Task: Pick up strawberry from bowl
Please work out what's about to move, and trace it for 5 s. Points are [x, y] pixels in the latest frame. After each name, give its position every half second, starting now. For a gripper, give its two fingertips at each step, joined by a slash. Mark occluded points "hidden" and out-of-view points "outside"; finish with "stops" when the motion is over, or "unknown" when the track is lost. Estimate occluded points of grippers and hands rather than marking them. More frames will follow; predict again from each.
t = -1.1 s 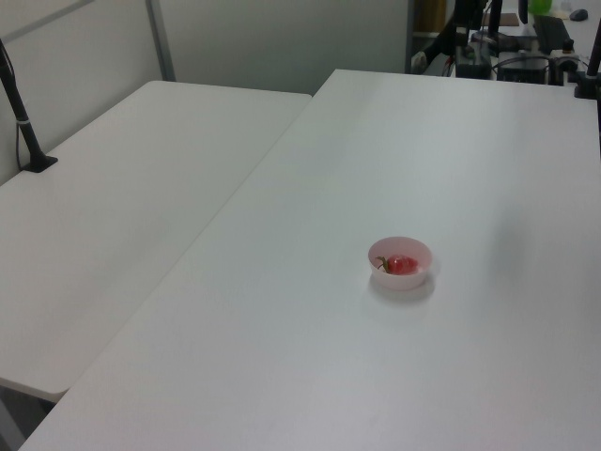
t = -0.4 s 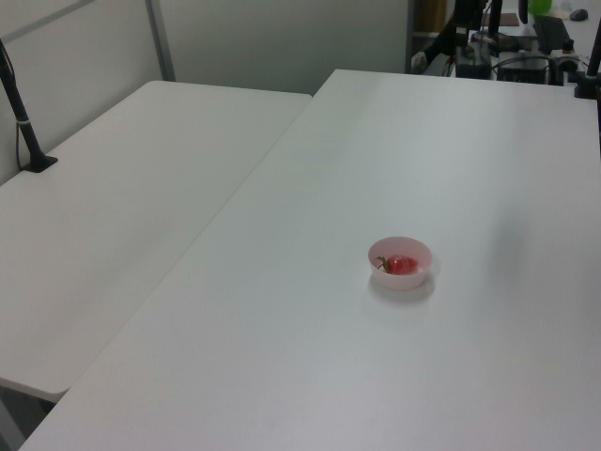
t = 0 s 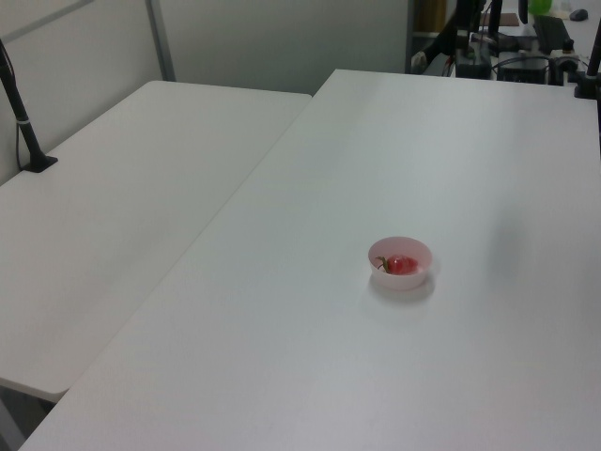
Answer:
red strawberry: [399, 265] [399, 265] [399, 265] [399, 265] [399, 265] [399, 265] [399, 265] [399, 265] [398, 267] [397, 250] [406, 222]
gripper: [471, 34]/[462, 50] [453, 76]/[453, 94] [435, 171]/[416, 193] [411, 209]/[407, 236] [397, 224]/[396, 247] [397, 236]/[397, 259] [394, 248]/[395, 270] [394, 255]/[395, 278] [390, 264]/[391, 280] [386, 251]/[386, 263] [398, 219]/[398, 231]

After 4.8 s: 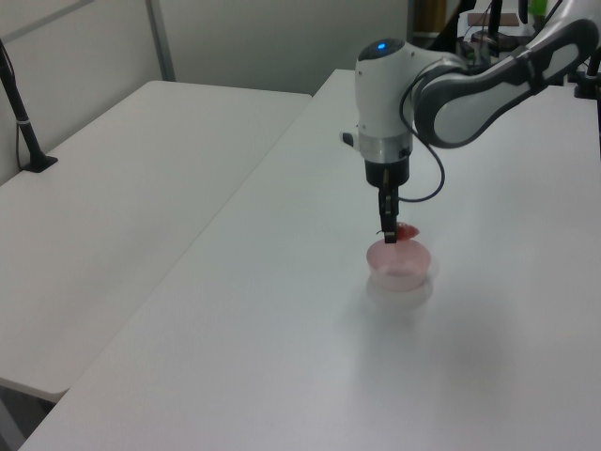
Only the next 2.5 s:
red strawberry: [400, 232] [418, 201] [431, 212] [435, 222] stops
gripper: [391, 230]/[391, 242] [409, 197]/[408, 209] [425, 212]/[421, 223] [430, 198]/[418, 220] [433, 127]/[414, 148] [471, 48]/[446, 65]

